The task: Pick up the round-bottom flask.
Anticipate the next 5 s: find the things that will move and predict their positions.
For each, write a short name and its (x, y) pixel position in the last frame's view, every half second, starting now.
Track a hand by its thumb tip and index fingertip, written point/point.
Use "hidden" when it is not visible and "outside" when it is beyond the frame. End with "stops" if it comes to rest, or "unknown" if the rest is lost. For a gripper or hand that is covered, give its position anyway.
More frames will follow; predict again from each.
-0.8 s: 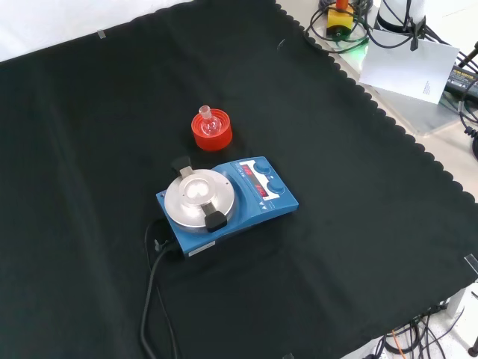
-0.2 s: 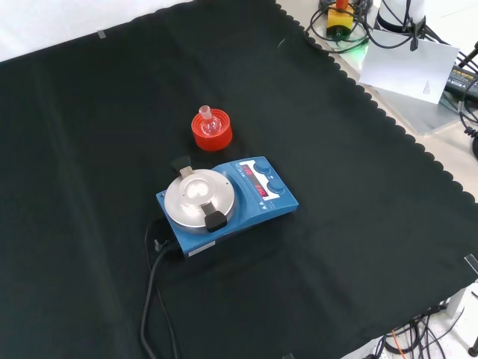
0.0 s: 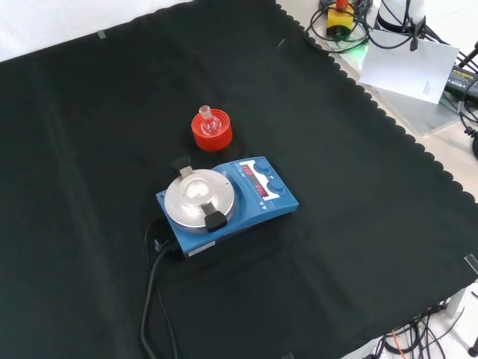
white five-fingered robot hand: outside outside outside outside (218, 70)/(176, 64) (221, 85)/(179, 79) (224, 100)/(183, 95) (225, 109)/(185, 103) (223, 113)/(184, 107) (219, 116)/(186, 111) (216, 117)/(189, 113)

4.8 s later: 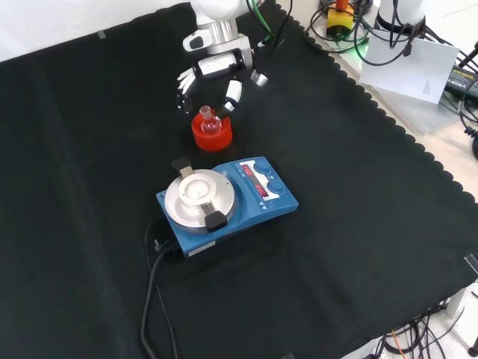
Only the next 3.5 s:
round-bottom glass flask: (210, 122) (210, 122) (210, 121) (209, 120) (209, 120) (208, 118) (208, 112) (208, 105)
white five-fingered robot hand: (217, 117)/(188, 113) (215, 117)/(191, 113) (213, 117)/(194, 113) (213, 116)/(196, 112) (213, 116)/(198, 112) (213, 114)/(200, 110) (215, 107)/(200, 105) (217, 100)/(200, 100)

